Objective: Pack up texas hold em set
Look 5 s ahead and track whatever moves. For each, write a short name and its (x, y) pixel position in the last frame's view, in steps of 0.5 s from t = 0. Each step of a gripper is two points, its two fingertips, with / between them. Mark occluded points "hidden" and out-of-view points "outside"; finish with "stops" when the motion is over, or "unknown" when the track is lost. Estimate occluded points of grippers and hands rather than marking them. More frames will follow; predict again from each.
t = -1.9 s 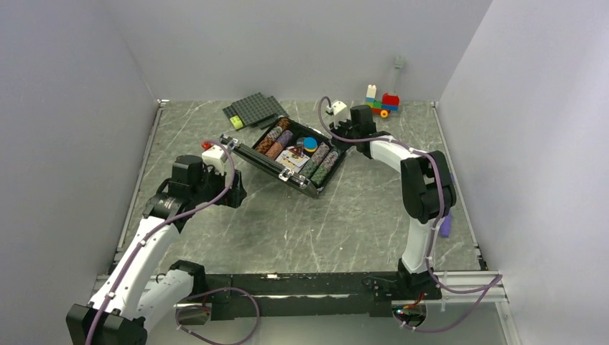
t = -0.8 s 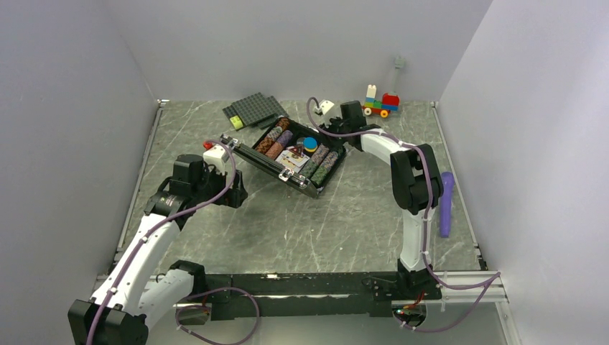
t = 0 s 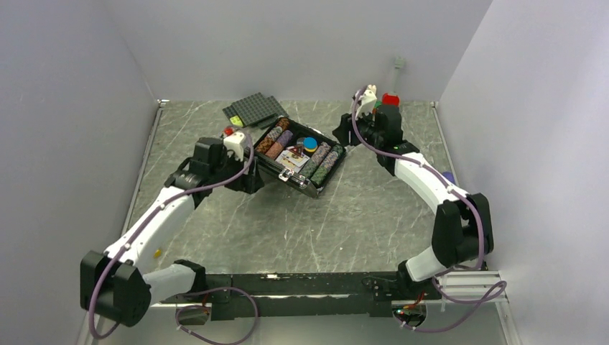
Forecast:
robot's left gripper: (245, 177)/(264, 184) (275, 137)/(294, 144) (268, 130)/(290, 140) (243, 143)/(268, 151) stops
robot's right gripper: (334, 132)/(346, 126) (361, 135)/(380, 132) (369, 138)/(389, 137) (347, 139)/(354, 138) (340, 133)/(342, 133) (339, 133)/(340, 133) (337, 131)/(337, 131) (337, 133)/(337, 133) (339, 134)/(339, 134) (338, 135)/(338, 135) (341, 143)/(341, 143)

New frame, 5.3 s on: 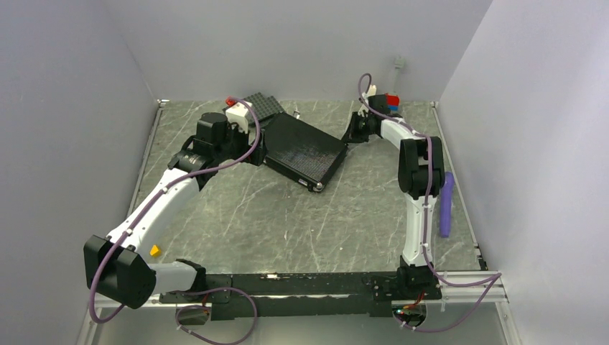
robot's right gripper: (342, 140)/(343, 141) (328, 113)/(330, 113) (300, 111)/(302, 112) (296, 106)/(298, 107) (296, 116)/(297, 116) (297, 115)/(299, 115) (298, 116)/(299, 117) (300, 122)/(302, 122) (305, 121)/(310, 124) (312, 128)/(318, 130) (283, 167)/(289, 167)

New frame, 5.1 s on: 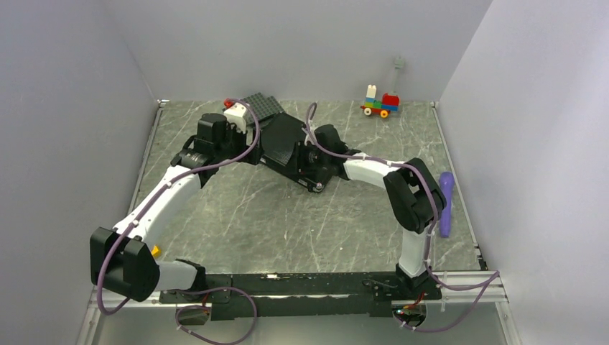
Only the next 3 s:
black poker chip case: (300, 152) (300, 152) (300, 152) (297, 154) (281, 164) (263, 176) (263, 176)
robot's left gripper: (240, 144)/(264, 151) (241, 148)/(266, 151) (261, 163)/(281, 157) (263, 163)/(280, 155) (246, 159)/(265, 153) (235, 149)/(258, 148) (185, 141)/(213, 136)
robot's right gripper: (283, 170)/(289, 171) (309, 130)/(322, 130) (321, 137)/(333, 138) (321, 144)/(330, 140) (301, 173)/(311, 167) (294, 182)/(305, 179) (344, 154)/(363, 156)

